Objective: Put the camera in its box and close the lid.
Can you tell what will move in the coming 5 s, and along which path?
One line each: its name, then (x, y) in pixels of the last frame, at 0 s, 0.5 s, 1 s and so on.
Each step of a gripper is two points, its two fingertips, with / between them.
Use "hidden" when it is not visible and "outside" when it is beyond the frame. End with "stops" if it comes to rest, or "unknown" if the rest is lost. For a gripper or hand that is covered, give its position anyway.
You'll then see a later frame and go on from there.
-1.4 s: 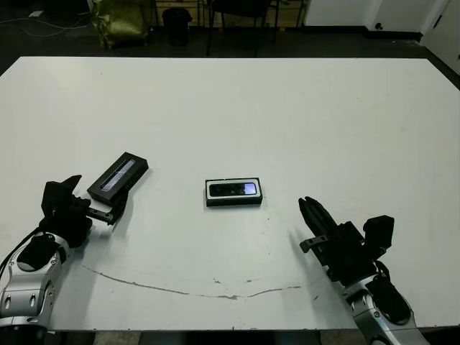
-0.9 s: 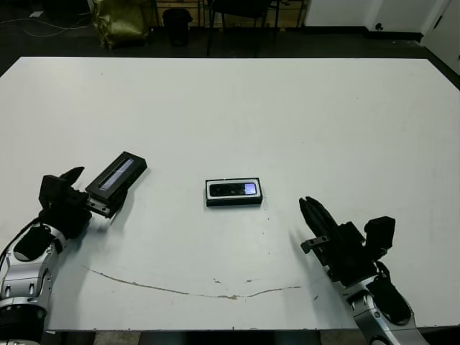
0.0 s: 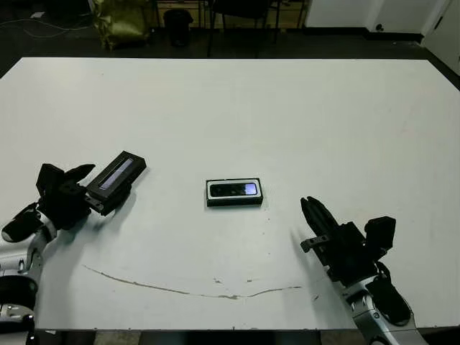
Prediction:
black box lid with window: (116, 178) (115, 176) (114, 175) (115, 174) (138, 146) (177, 144) (207, 155) (235, 167) (241, 177) stops
left gripper: (95, 165)/(132, 185) (97, 167)/(129, 184) (99, 168)/(127, 183) (101, 170)/(127, 183) (123, 139)/(148, 160) (165, 130)/(183, 159) (198, 140)/(210, 168) (227, 152)/(234, 177) (233, 161)/(239, 188) (234, 165)/(238, 194) (233, 164)/(237, 193)
right gripper: (302, 198)/(308, 197) (302, 198)/(309, 197) (303, 198)/(310, 196) (303, 198)/(310, 196) (301, 199)/(308, 197) (302, 200)/(308, 199) (311, 195)/(318, 194) (323, 189)/(330, 188) (328, 185)/(336, 185) stops

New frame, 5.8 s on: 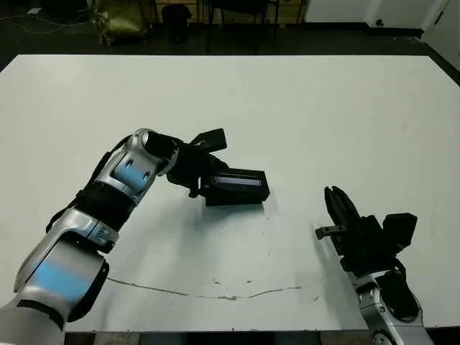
left gripper: (230, 169)/(234, 198) (230, 171)/(233, 199) (228, 172)/(232, 200) (224, 173)/(231, 203) (222, 173)/(230, 205) (219, 170)/(228, 209) (215, 173)/(221, 215) (190, 180)/(193, 224) (172, 160)/(184, 193) (183, 135)/(204, 148) (226, 159)/(232, 161)

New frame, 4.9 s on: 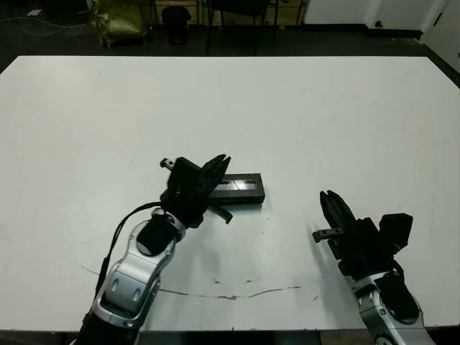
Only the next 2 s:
left gripper: (225, 155)/(231, 157) (230, 170)/(235, 172) (231, 175)/(236, 177) (212, 181)/(218, 183) (139, 118)/(146, 119)

